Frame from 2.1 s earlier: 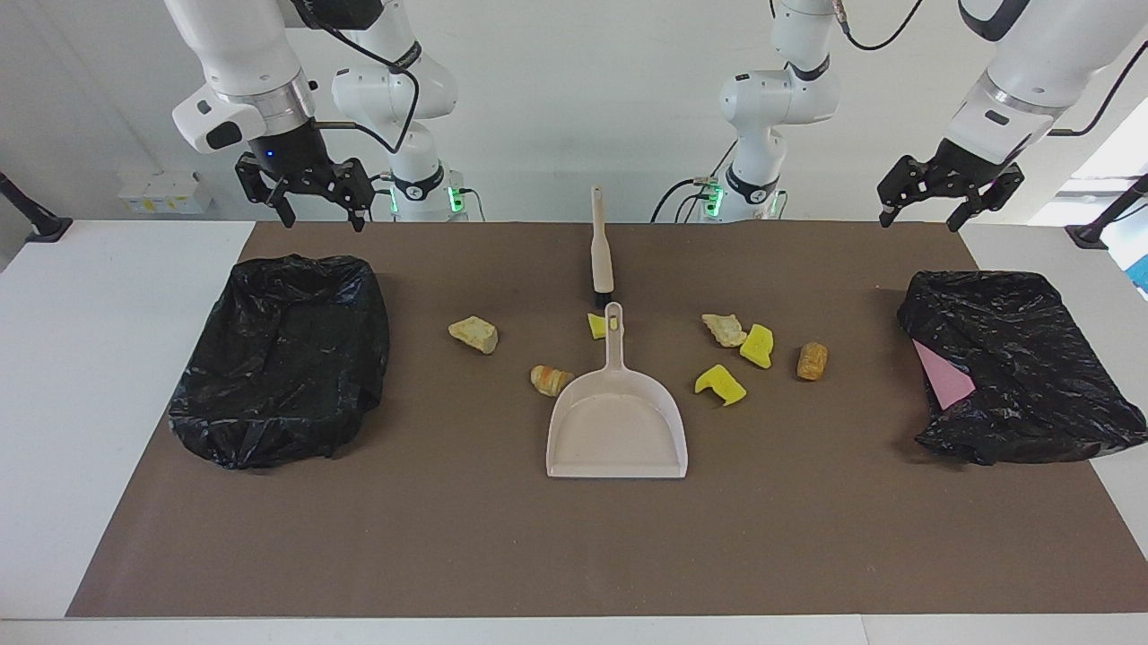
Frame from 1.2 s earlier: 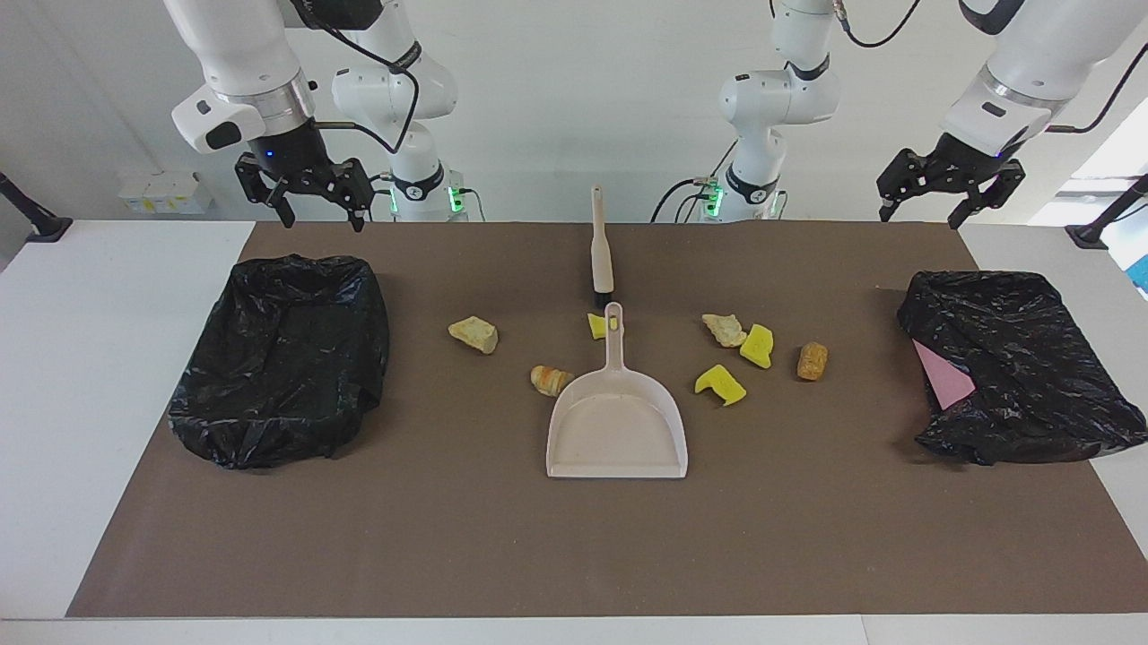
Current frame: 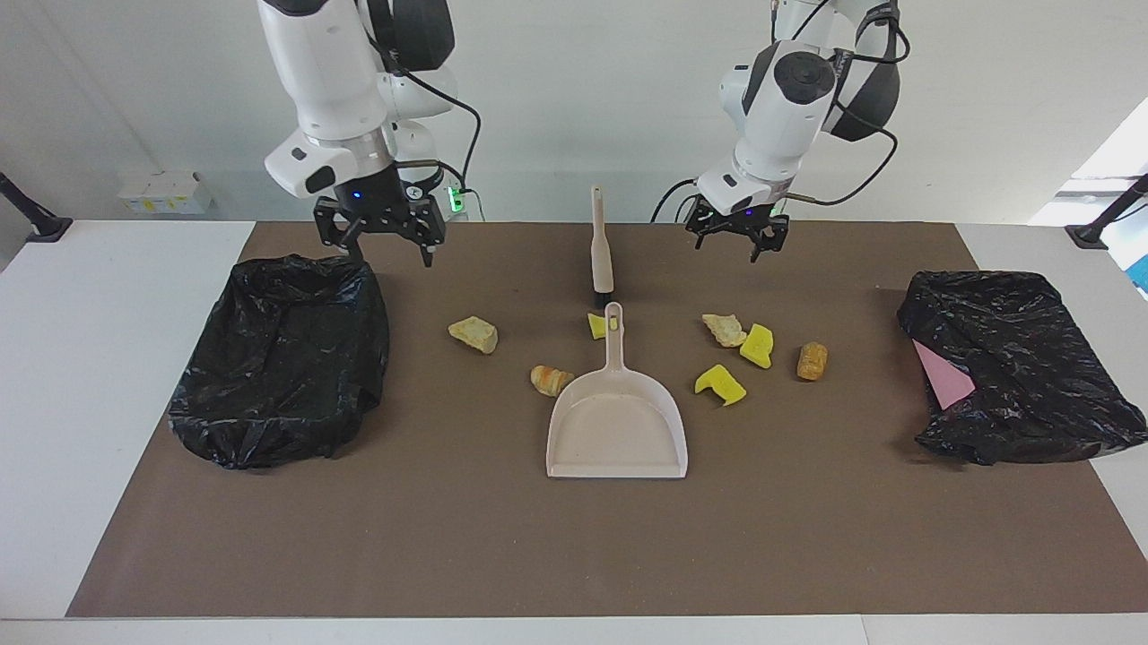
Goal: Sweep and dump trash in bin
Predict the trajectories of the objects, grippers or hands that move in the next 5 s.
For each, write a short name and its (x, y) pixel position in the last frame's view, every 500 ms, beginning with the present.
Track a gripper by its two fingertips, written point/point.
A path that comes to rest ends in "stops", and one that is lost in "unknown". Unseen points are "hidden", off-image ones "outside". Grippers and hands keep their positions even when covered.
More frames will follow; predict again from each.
beige dustpan: (615, 417) (615, 417) (615, 417) (615, 417) (615, 417) (615, 417) (615, 417) (615, 417) (630, 414) (645, 410) (632, 400)
beige hand brush: (601, 253) (601, 253) hidden hidden hidden hidden hidden hidden hidden (657, 269) (708, 291)
robot's left gripper: (700, 247)/(750, 258) (625, 241)/(670, 248) (578, 218)/(619, 225) (579, 221)/(620, 227) (584, 225)/(615, 229) (585, 225)/(612, 228) (585, 224)/(610, 226) (593, 225)/(604, 226) (605, 225)/(616, 225) (639, 230)/(651, 229) (686, 251)/(698, 249)
robot's right gripper: (363, 264)/(427, 264) (487, 306)/(545, 307) (576, 334)/(630, 334) (600, 353)/(651, 352) (589, 345)/(639, 346) (588, 339)/(630, 339) (591, 338)/(626, 339) (605, 339)/(622, 339) (607, 334)/(624, 332) (583, 337)/(598, 329) (551, 353)/(560, 341)

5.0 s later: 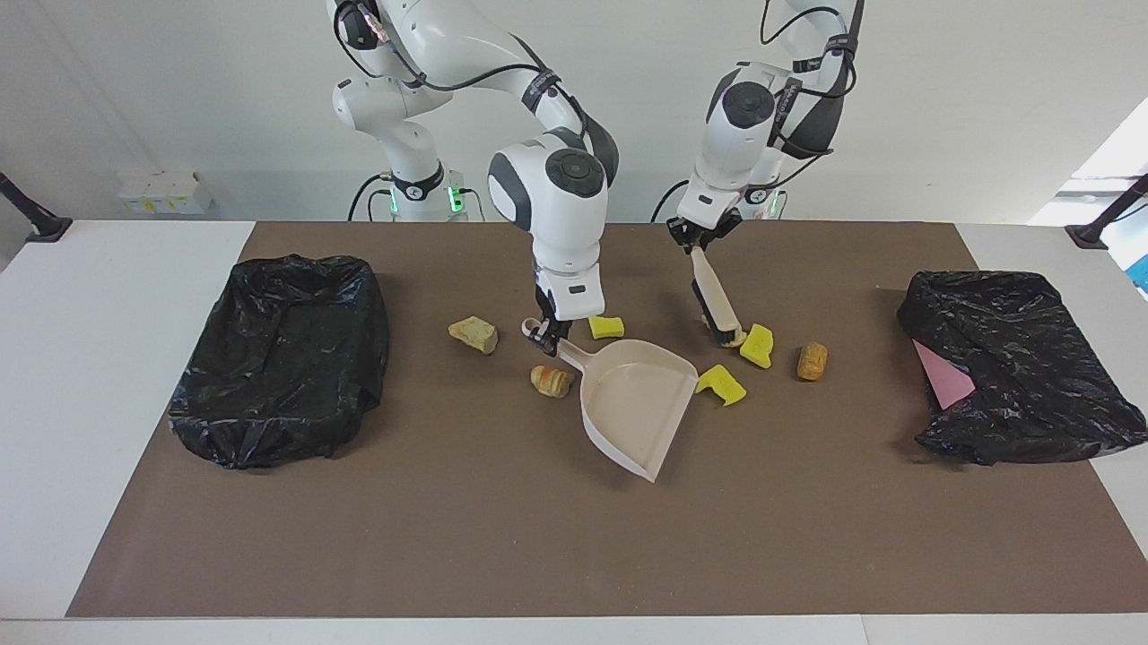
beige hand brush: (710, 292) (762, 296) (814, 299) (762, 298) (734, 326) (743, 333) (801, 331) (811, 340) (767, 360) (703, 360) (682, 353)
pale beige scrap: (723, 330) (723, 330) (723, 330) (723, 330) (705, 348) (698, 362) (698, 364) (698, 364) (690, 362) (654, 352) (631, 347)
yellow sponge wedge: (757, 346) (757, 346) (757, 346) (755, 346) (732, 372) (727, 387) (726, 389) (726, 389) (714, 389) (656, 388) (614, 388)
notched yellow sponge piece: (719, 383) (719, 383) (719, 383) (719, 383) (718, 397) (706, 411) (705, 412) (705, 412) (701, 412) (671, 411) (645, 410)
brown bread roll: (811, 360) (811, 360) (811, 360) (796, 365) (791, 370) (791, 371) (789, 371) (781, 375) (744, 384) (678, 375) (642, 368)
robot's left gripper: (689, 252)/(701, 250) (755, 272)/(765, 268) (786, 273)/(795, 268) (735, 275)/(745, 270) (697, 303)/(704, 297) (704, 310)/(712, 304) (781, 304)/(792, 299) (795, 303)/(806, 301) (752, 328)/(765, 328) (688, 318)/(699, 321) (666, 315)/(677, 317)

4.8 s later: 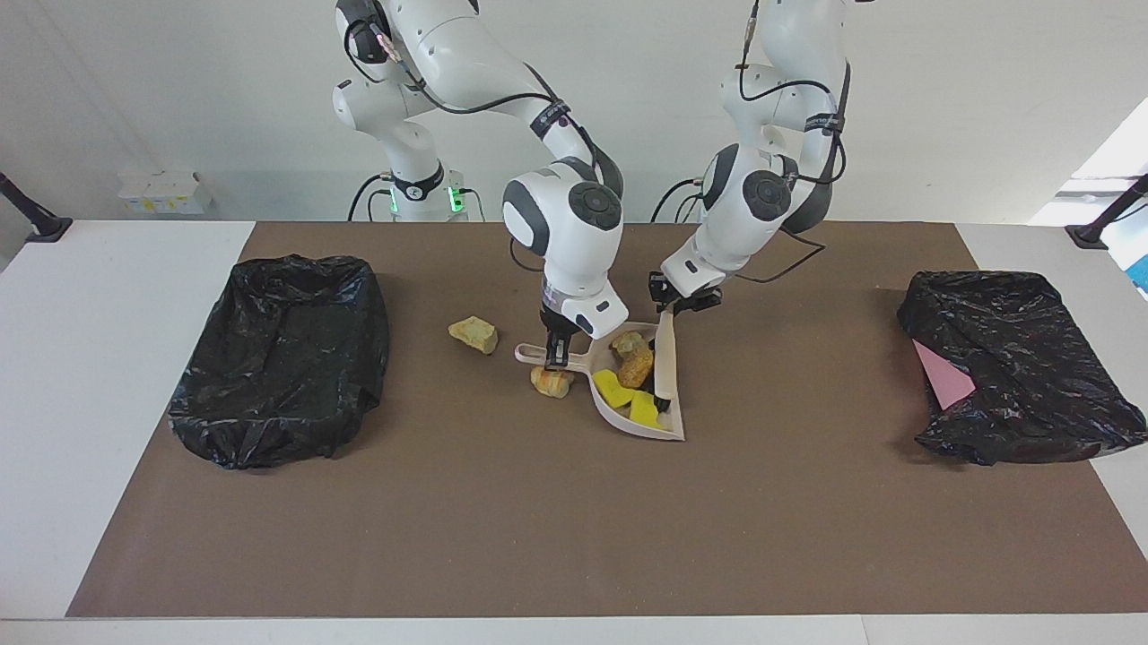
beige dustpan: (628, 378) (628, 378) (604, 395) (525, 382) (413, 357) (305, 329) (261, 315) (246, 312) (238, 315) (224, 312) (208, 295)
beige hand brush: (665, 349) (708, 360) (719, 341) (665, 295) (637, 272) stops
pale beige scrap: (628, 346) (637, 349) (614, 363) (541, 345) (437, 319) (328, 291) (286, 281) (275, 280) (298, 290) (314, 292) (314, 294)
yellow sponge wedge: (613, 387) (615, 389) (589, 406) (509, 395) (393, 369) (280, 340) (239, 326) (232, 322) (244, 329) stops
notched yellow sponge piece: (644, 410) (648, 410) (623, 429) (543, 420) (429, 394) (313, 360) (274, 347) (269, 347) (276, 353) (276, 354) (270, 361)
brown bread roll: (637, 366) (649, 371) (625, 386) (553, 372) (445, 348) (334, 317) (293, 306) (282, 305) (303, 319) (317, 333) (317, 333)
robot's left gripper: (660, 311)/(672, 314) (695, 324)/(707, 325) (703, 308)/(715, 308) (649, 261)/(660, 260) (620, 242)/(631, 241) (622, 259)/(659, 255) (677, 287)/(721, 284) (750, 298)/(801, 299) (836, 276)/(892, 278) (873, 243)/(934, 244) (877, 244)/(938, 245)
robot's right gripper: (550, 369)/(551, 354) (549, 371)/(550, 356) (522, 384)/(524, 369) (434, 374)/(437, 357) (312, 343)/(319, 326) (183, 320)/(191, 303) (145, 298)/(152, 282) (139, 295)/(143, 278) (140, 297)/(142, 280) (128, 292)/(129, 273) (111, 271)/(108, 252)

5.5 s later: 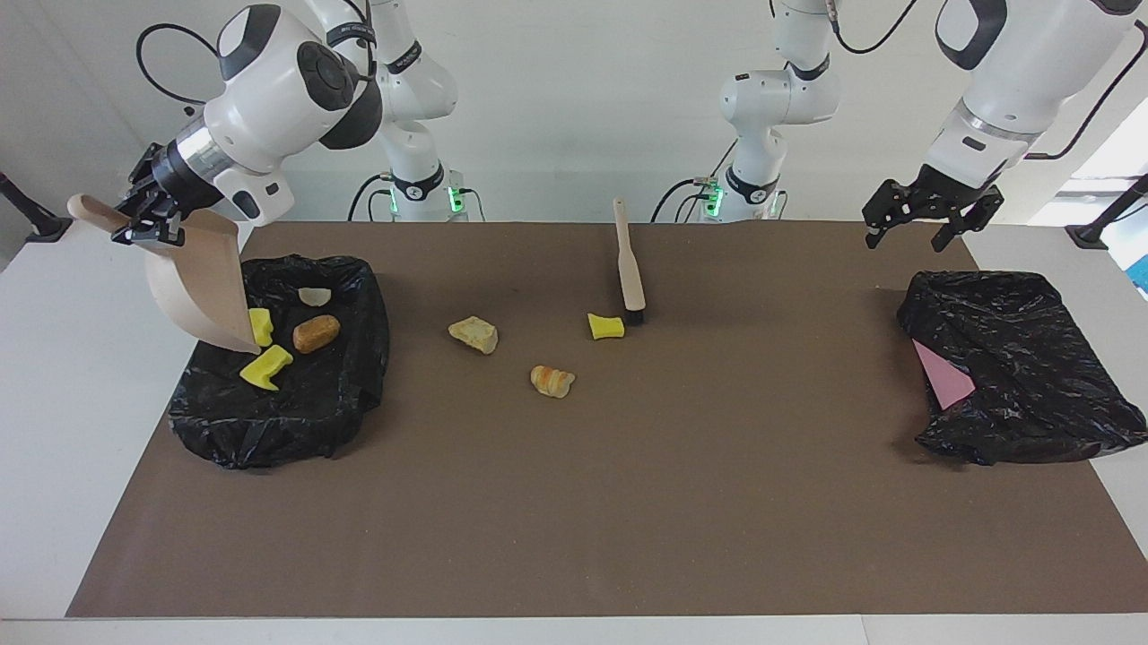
beige dustpan: (194, 279) (197, 285) (278, 329) (388, 387) (496, 429) (588, 437) (642, 439) (662, 442) stops
robot's left gripper: (875, 243)/(936, 246) (872, 236)/(934, 239) (867, 230)/(928, 232) (864, 227)/(924, 230) (862, 224)/(922, 227) (858, 223)/(917, 227) (848, 227)/(907, 230) (847, 229)/(905, 233) (846, 234)/(905, 238) (815, 264)/(874, 271) (758, 313)/(815, 320)
robot's right gripper: (119, 239)/(118, 218) (101, 220)/(104, 200) (185, 265)/(193, 249) (316, 297)/(333, 287) (456, 331)/(476, 326) (565, 334)/(585, 333) (633, 347)/(651, 346) (644, 353)/(661, 352) (634, 356)/(662, 355) (612, 317)/(657, 316) (604, 241)/(645, 238)

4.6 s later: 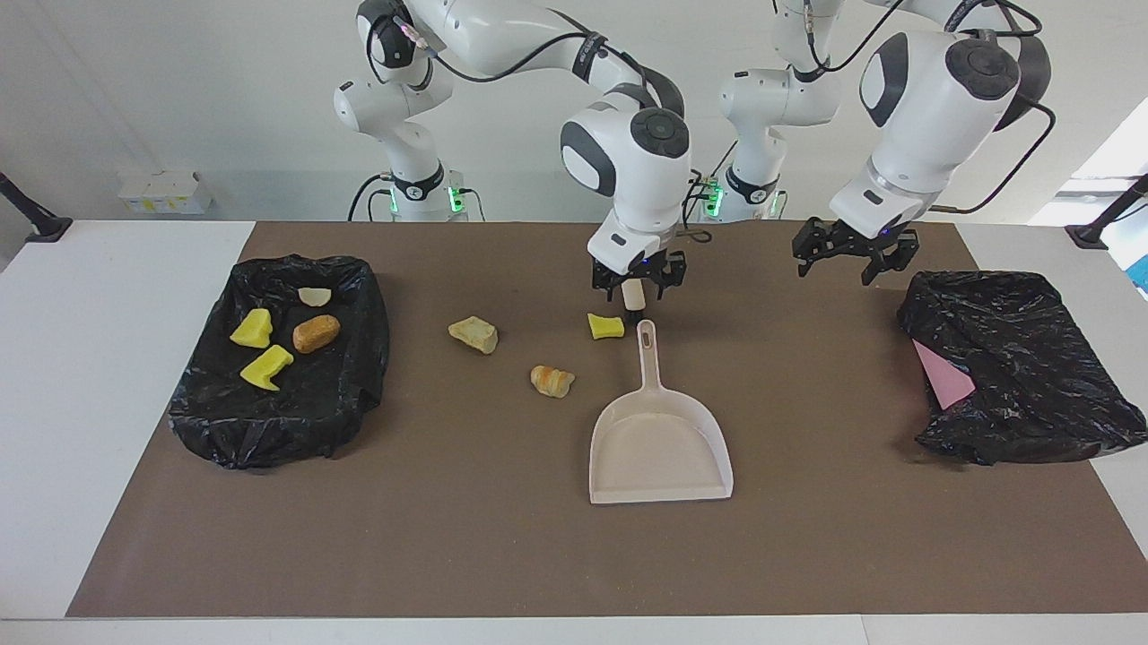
beige dustpan: (658, 443) (658, 443) (658, 443) (658, 443) (661, 444) (680, 449) (706, 447) (721, 444) (719, 424) (700, 383) (681, 349)
beige hand brush: (630, 271) (630, 271) (630, 271) (630, 271) (630, 271) (627, 262) (573, 256) (491, 272) (448, 287) (462, 296) (506, 308)
pale yellowish chunk: (474, 333) (474, 333) (474, 333) (474, 333) (474, 333) (474, 333) (474, 333) (474, 333) (474, 333) (476, 336) (506, 345)
robot's left gripper: (806, 272)/(865, 279) (745, 321)/(801, 328) (673, 353)/(725, 360) (624, 357)/(671, 360) (642, 363)/(658, 363) (662, 367)/(679, 367) (721, 355)/(738, 359) (761, 357)/(777, 367) (778, 361)/(791, 375) (772, 340)/(780, 354) (758, 317)/(762, 330)
robot's right gripper: (611, 300)/(656, 299) (602, 238)/(641, 235) (603, 229)/(639, 226) (606, 223)/(639, 220) (610, 224)/(633, 222) (618, 221)/(629, 220) (572, 198)/(585, 199) (504, 216)/(517, 219) (463, 232)/(475, 237) (481, 240)/(492, 244) (517, 250)/(529, 253)

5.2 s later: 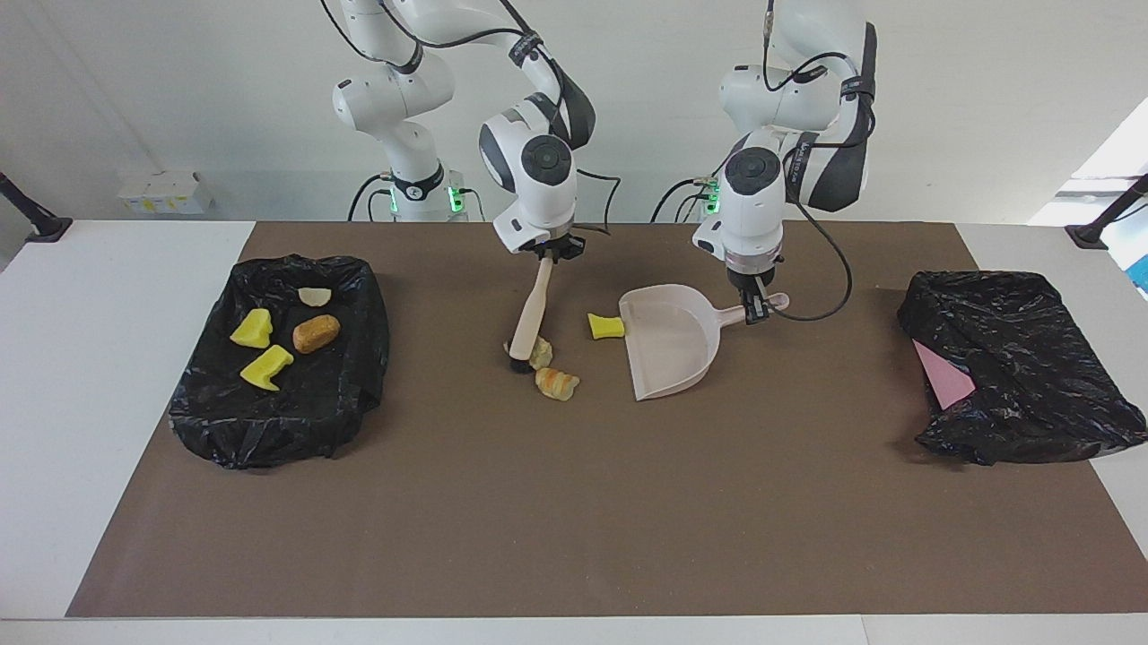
beige dustpan: (674, 337) (648, 335) (642, 340) (646, 356) (652, 368) (651, 367) (649, 366) (650, 366) (665, 367) (707, 370) (759, 369)
beige hand brush: (531, 314) (577, 312) (602, 296) (601, 307) (571, 379) (570, 386) (584, 375) (599, 353) (600, 329) (605, 291) (605, 256)
pale yellowish chunk: (531, 351) (585, 353) (621, 334) (631, 348) (636, 359) (635, 359) (639, 362) (648, 367) (666, 372) (709, 376) (762, 374)
small striped croissant: (556, 383) (581, 397) (581, 398) (581, 398) (581, 398) (583, 394) (603, 382) (624, 368) (637, 369) (678, 372) (728, 371)
small yellow sponge piece: (606, 326) (612, 323) (631, 312) (635, 324) (643, 333) (642, 332) (643, 333) (647, 336) (663, 339) (706, 342) (757, 342)
robot's left gripper: (748, 310)/(752, 323) (718, 308)/(723, 320) (711, 313)/(717, 325) (715, 323)/(722, 335) (727, 334)/(734, 347) (726, 333)/(732, 346) (722, 333)/(728, 346) (719, 335)/(725, 348) (739, 342)/(745, 356) (786, 349)/(793, 363) (865, 347)/(873, 362)
robot's right gripper: (542, 257)/(554, 260) (572, 257)/(584, 257) (592, 242)/(604, 241) (587, 249)/(599, 248) (552, 321)/(565, 320) (529, 342)/(542, 340) (557, 314)/(570, 311) (575, 299)/(588, 297) (575, 269)/(589, 267) (592, 234)/(605, 234) (597, 208)/(608, 209)

